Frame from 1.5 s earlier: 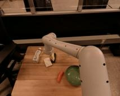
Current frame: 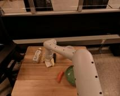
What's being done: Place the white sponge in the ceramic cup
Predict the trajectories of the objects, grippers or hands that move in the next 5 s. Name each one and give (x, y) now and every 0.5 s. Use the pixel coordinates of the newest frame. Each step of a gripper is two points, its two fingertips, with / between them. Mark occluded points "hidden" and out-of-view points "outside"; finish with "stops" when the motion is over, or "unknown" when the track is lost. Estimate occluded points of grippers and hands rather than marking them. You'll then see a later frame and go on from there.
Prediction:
white sponge: (48, 63) (48, 62) (49, 61) (49, 61) (49, 60) (49, 59) (50, 59) stops
robot's right gripper: (51, 65)/(45, 62) (49, 64)/(48, 63) (48, 61)/(47, 61) (46, 53)/(45, 53) (50, 51)/(42, 48) (54, 53)/(43, 48) (54, 53)/(45, 48) (51, 51)/(48, 50) (52, 52)/(49, 51) (53, 54)/(48, 50) (56, 55)/(45, 50)

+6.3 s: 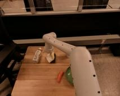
white sponge: (50, 58) (51, 56) (52, 53) (53, 51) (54, 48) (57, 47) (60, 45) (64, 44) (67, 43) (67, 44) (66, 46)
black rectangular block: (53, 58) (53, 58) (52, 58) (52, 58) stops
robot's right gripper: (54, 59)/(44, 55) (52, 60)/(45, 58) (49, 59)/(48, 59) (49, 54)/(48, 54) (54, 49)/(53, 49) (55, 47)/(54, 47) (60, 46)/(59, 45) (63, 45)/(62, 44) (65, 44)/(64, 43) (68, 45)/(65, 42) (69, 51)/(63, 43)

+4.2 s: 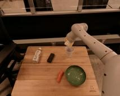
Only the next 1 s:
white sponge: (67, 43) (67, 44) (66, 47)
robot's right gripper: (67, 44)/(66, 42) (68, 47)/(64, 42) (69, 53)/(63, 44)

